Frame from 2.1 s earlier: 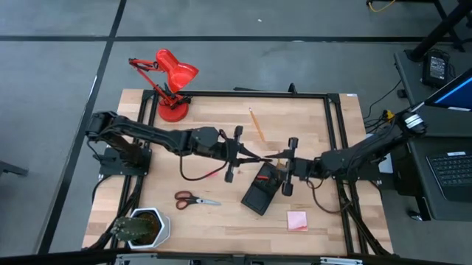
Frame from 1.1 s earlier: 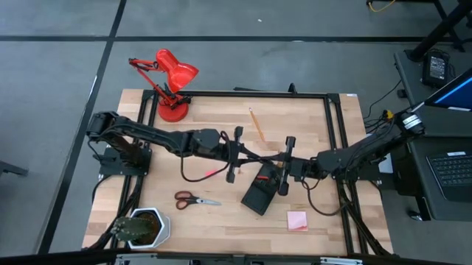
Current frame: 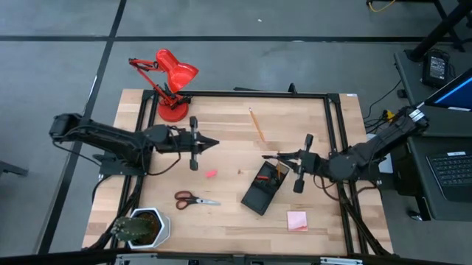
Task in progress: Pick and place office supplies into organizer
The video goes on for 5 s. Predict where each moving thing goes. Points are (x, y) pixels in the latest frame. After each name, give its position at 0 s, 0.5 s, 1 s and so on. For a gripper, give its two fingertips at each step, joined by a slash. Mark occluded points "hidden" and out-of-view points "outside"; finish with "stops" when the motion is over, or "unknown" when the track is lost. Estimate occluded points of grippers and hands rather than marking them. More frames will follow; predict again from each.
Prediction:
black pen: (271, 158) (278, 167) (278, 170) (278, 172) (279, 173) stops
robot's right gripper: (276, 157)/(277, 156) (279, 166)/(279, 164) (282, 168)/(282, 167) (278, 167)/(279, 166) (277, 170)/(278, 168) (276, 170)/(278, 164) (269, 160)/(271, 154) (263, 153)/(265, 146) (256, 134)/(258, 128) (256, 119)/(259, 113) (257, 117)/(259, 111)

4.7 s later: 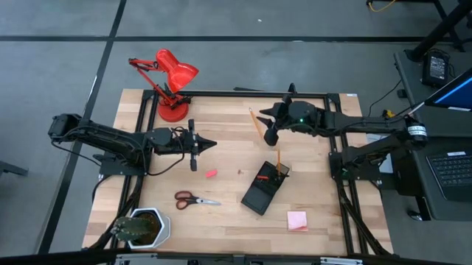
robot's right gripper: (257, 117)/(259, 111) (257, 117)/(259, 111) (260, 108)/(263, 103) (255, 110)/(257, 106) (252, 117)/(255, 113) (251, 122)/(254, 118) (252, 117)/(255, 114) (253, 121)/(256, 118) (254, 120)/(257, 116) (258, 120)/(258, 120) (258, 123)/(258, 122)

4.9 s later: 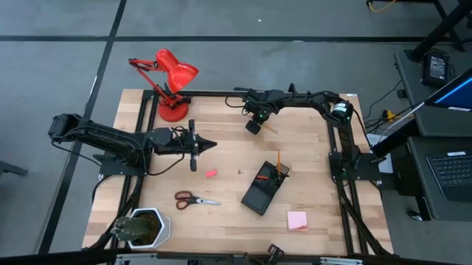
yellow pencil: (263, 124) (266, 127) (272, 119) (275, 116) stops
robot's right gripper: (258, 121)/(258, 121) (258, 126)/(259, 126) (256, 131)/(256, 131) (260, 123)/(260, 123) (275, 110)/(276, 108) (275, 115)/(278, 109) (274, 117)/(278, 110) (275, 115)/(278, 108) (273, 117)/(276, 110) stops

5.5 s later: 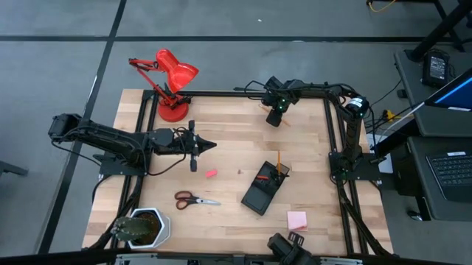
yellow pencil: (275, 116) (275, 116) (275, 116) (275, 116) (274, 116) (270, 117) (271, 114) (276, 126) (280, 142) (281, 156) (279, 160)
robot's right gripper: (275, 119)/(277, 116) (276, 118)/(276, 117) (275, 118)/(275, 118) (274, 118)/(275, 117) (273, 124)/(273, 123) (269, 121)/(270, 120) (270, 112)/(270, 111) (275, 129)/(275, 128) (283, 146)/(283, 144) (282, 160)/(282, 158) (284, 165)/(283, 164)

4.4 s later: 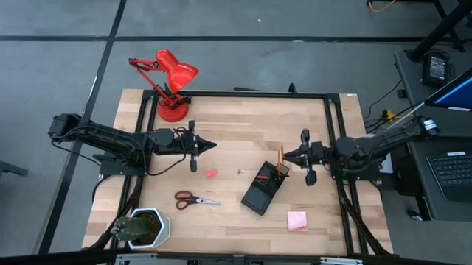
yellow pencil: (282, 155) (280, 160) (278, 164) (275, 167) (273, 168) (276, 169) (275, 169) (275, 169) (273, 175) (271, 180) (271, 180)
robot's left gripper: (217, 145)/(217, 145) (217, 145)/(217, 145) (217, 145)/(217, 145) (217, 145)/(217, 145) (217, 145)/(217, 146) (216, 145)/(217, 146) (216, 145)/(217, 146) (216, 145)/(217, 146) (216, 146)/(217, 146) (217, 154)/(217, 154) (213, 170)/(213, 170)
robot's right gripper: (282, 158)/(282, 156) (283, 165)/(283, 163) (279, 168)/(279, 166) (274, 168)/(274, 167) (271, 169)/(271, 167) (275, 170)/(275, 169) (274, 169)/(274, 167) (274, 169)/(274, 166) (272, 171)/(274, 163) (274, 187)/(275, 177) (274, 221)/(273, 211)

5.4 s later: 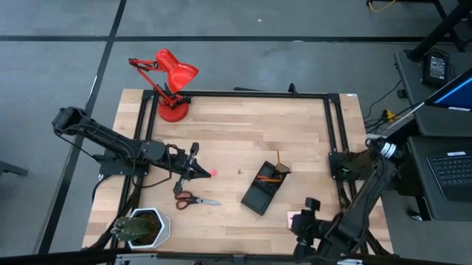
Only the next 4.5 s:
robot's right gripper: (290, 229)/(292, 219) (301, 236)/(303, 227) (302, 235)/(303, 226) (304, 232)/(305, 223) (301, 235)/(303, 226) (301, 234)/(303, 225) (301, 234)/(301, 231) (301, 233)/(301, 233) (300, 227)/(300, 227) (295, 223)/(295, 223)

